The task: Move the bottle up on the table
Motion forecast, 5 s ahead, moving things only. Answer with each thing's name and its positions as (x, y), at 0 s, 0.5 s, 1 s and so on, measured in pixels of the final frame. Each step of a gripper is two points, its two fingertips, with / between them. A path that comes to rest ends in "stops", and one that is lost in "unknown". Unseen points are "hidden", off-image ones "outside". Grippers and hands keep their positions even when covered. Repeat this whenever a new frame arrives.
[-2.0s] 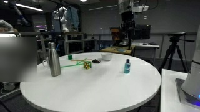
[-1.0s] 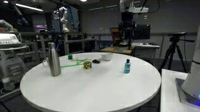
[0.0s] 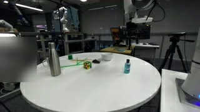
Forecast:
gripper: (137, 44)/(128, 46) (136, 48)/(127, 51) (136, 49)/(127, 51) (136, 50)/(127, 52) (134, 51)/(126, 53) (134, 54)/(126, 56) (134, 57)/(126, 59) (134, 59)/(126, 61) (133, 60)/(126, 63) (131, 60)/(124, 62) (130, 59)/(123, 62)

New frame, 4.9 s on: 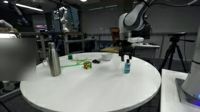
small blue sanitizer bottle: (127, 67) (127, 67) (127, 67) (127, 67) (126, 65) (122, 61) (117, 60) (112, 61) (109, 62) (106, 61) (105, 60)
gripper: (130, 59)/(123, 62) (129, 61)/(124, 62) (127, 62)/(125, 63) (127, 62)/(125, 63) (126, 60)/(124, 61) (123, 57)/(121, 57) (117, 55)/(116, 56) (111, 57)/(110, 58) (108, 58)/(106, 58) (106, 56)/(104, 57) (105, 56)/(103, 57)

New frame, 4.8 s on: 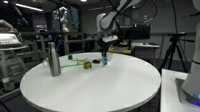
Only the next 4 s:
gripper: (105, 56)/(103, 57) (105, 57)/(103, 57) (105, 57)/(103, 58) (105, 57)/(103, 58) (105, 58)/(103, 59) (106, 58)/(103, 59) (108, 57)/(101, 58) (107, 54)/(99, 55) (104, 46)/(96, 47)

